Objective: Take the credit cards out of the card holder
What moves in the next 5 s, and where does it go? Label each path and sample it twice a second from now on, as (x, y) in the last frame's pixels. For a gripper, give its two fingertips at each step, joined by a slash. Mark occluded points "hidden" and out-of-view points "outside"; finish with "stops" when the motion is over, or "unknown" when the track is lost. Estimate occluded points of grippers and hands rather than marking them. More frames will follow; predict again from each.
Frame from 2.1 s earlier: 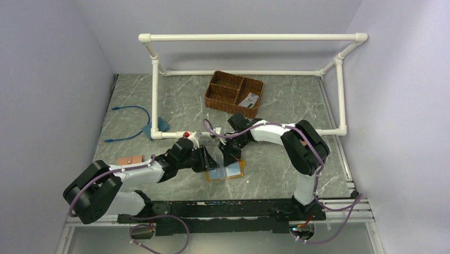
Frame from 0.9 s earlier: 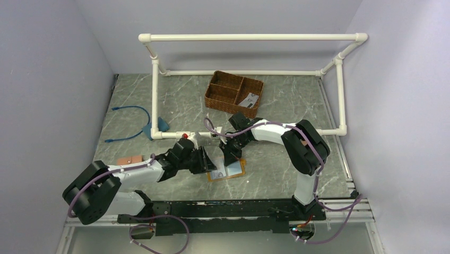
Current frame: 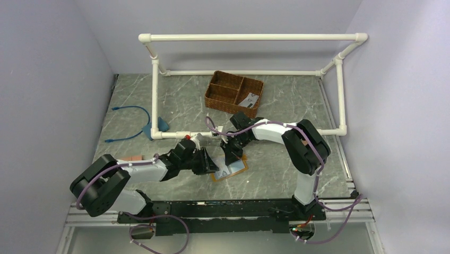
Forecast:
orange card holder: (228, 168) (228, 168) (228, 168) (226, 168) (223, 165) (224, 161) (223, 160) (221, 157) stops
grey credit card: (221, 168) (221, 167) (221, 167) (219, 167) (216, 165) (216, 161) stops
left gripper: (213, 172)/(219, 169) (215, 169)/(221, 166) (215, 168)/(222, 165) (215, 168)/(219, 166) (212, 168)/(215, 165) (212, 165)/(215, 163) (212, 165)/(214, 163) (212, 162)/(214, 160) (212, 159)/(214, 157) (209, 161)/(213, 157) (202, 171)/(209, 163)
right gripper: (226, 165)/(229, 163) (226, 165)/(229, 163) (226, 165)/(229, 163) (225, 165)/(228, 163) (224, 164)/(228, 163) (225, 161)/(228, 160) (223, 161)/(227, 160) (221, 157)/(224, 158) stops

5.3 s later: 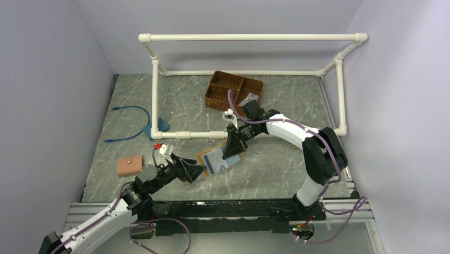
orange card holder: (221, 159) (221, 159) (221, 159) (219, 159) (216, 156) (213, 152) (212, 159) (214, 166) stops
grey credit card: (217, 161) (218, 162) (218, 162) (217, 161) (219, 157) (223, 152) (224, 152) (231, 141) (244, 111) (248, 88) (248, 90)
left gripper: (197, 178)/(206, 167) (201, 176)/(208, 168) (203, 172)/(209, 167) (204, 166)/(207, 164) (201, 164)/(203, 162) (197, 160)/(200, 158) (196, 165)/(199, 163) (198, 170)/(201, 167) stops
right gripper: (222, 159)/(225, 159) (223, 159)/(225, 160) (223, 159)/(225, 160) (222, 158)/(224, 159) (226, 153)/(228, 155) (230, 149)/(231, 151) (230, 149)/(231, 152) (237, 139)/(239, 141) (249, 110)/(251, 112) (254, 88)/(255, 90) (255, 93)/(260, 97)

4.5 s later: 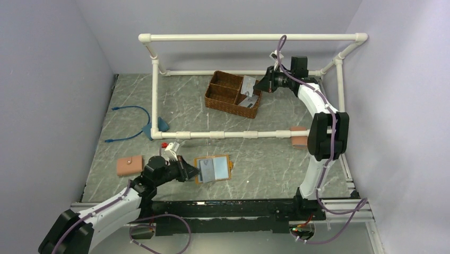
orange card holder: (213, 169) (214, 168) (214, 168) (214, 167) (214, 170) (215, 169) (214, 166) (197, 163) (174, 161) (163, 168) (160, 170)
grey credit card: (248, 86) (248, 91) (248, 96) (248, 101) stops
left gripper: (197, 172)/(200, 170) (197, 171)/(200, 169) (198, 171)/(201, 168) (198, 170)/(201, 168) (198, 173)/(201, 171) (200, 171)/(202, 169) (198, 169)/(201, 166) (185, 166)/(187, 164) (166, 166)/(170, 161) (155, 163)/(161, 154) (170, 152)/(176, 140)
right gripper: (254, 86)/(255, 88) (255, 94)/(261, 98) (257, 101)/(266, 108) (259, 109)/(272, 118) (246, 128)/(247, 146) (241, 140)/(240, 160) (239, 145)/(239, 167) (244, 141)/(243, 162) (250, 137)/(246, 158) (256, 132)/(251, 153) (260, 133)/(268, 146)

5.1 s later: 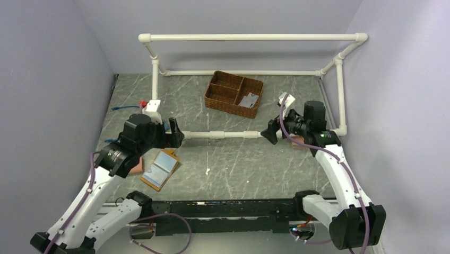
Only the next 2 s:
right gripper: (261, 133)/(274, 144) (275, 117)/(287, 129) (278, 116)/(290, 128) stops

